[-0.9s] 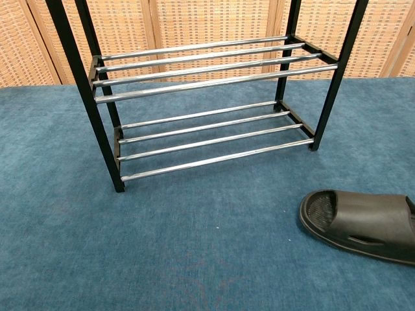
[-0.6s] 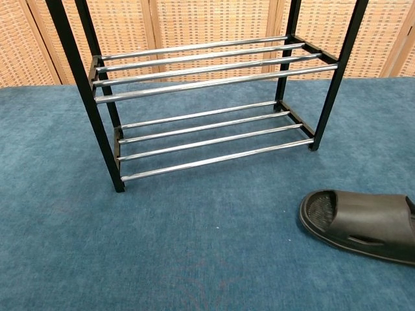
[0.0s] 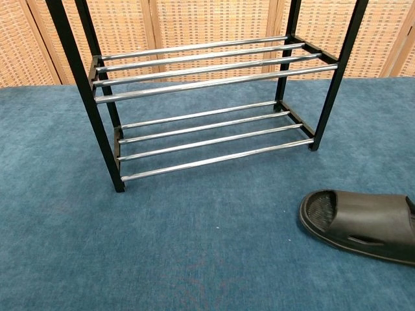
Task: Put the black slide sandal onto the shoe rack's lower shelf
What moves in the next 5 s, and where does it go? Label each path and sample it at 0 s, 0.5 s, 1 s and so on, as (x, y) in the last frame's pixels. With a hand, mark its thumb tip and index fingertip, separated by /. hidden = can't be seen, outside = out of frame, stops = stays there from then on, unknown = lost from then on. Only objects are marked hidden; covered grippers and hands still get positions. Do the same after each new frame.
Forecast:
black slide sandal: (385, 228) (385, 228) (385, 228) (379, 221) (350, 172) (326, 144) (290, 140) (271, 132) (266, 125) (262, 117) (257, 114)
five-fingered robot hand: outside outside (414, 260)/(401, 198) (414, 255)/(401, 197) (383, 207)/(370, 151) (353, 176)/(348, 124) (309, 168)/(316, 124) (283, 158)/(298, 120) (274, 151)/(294, 116) (263, 143)/(289, 111) (253, 139)/(283, 109)

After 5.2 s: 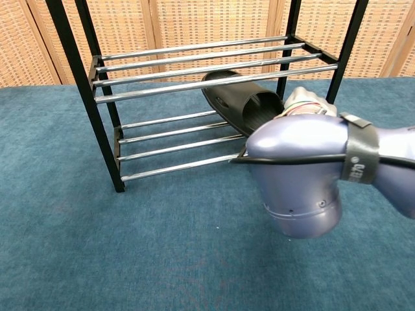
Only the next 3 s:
black slide sandal: (254, 115) (242, 108) (233, 112) (228, 124) stops
five-fingered robot hand: (250, 139)/(280, 110) (238, 135)/(267, 107) (233, 136)/(262, 102) (232, 137)/(265, 95) (239, 136)/(270, 92) (266, 150)/(286, 98) (313, 168)/(311, 101)

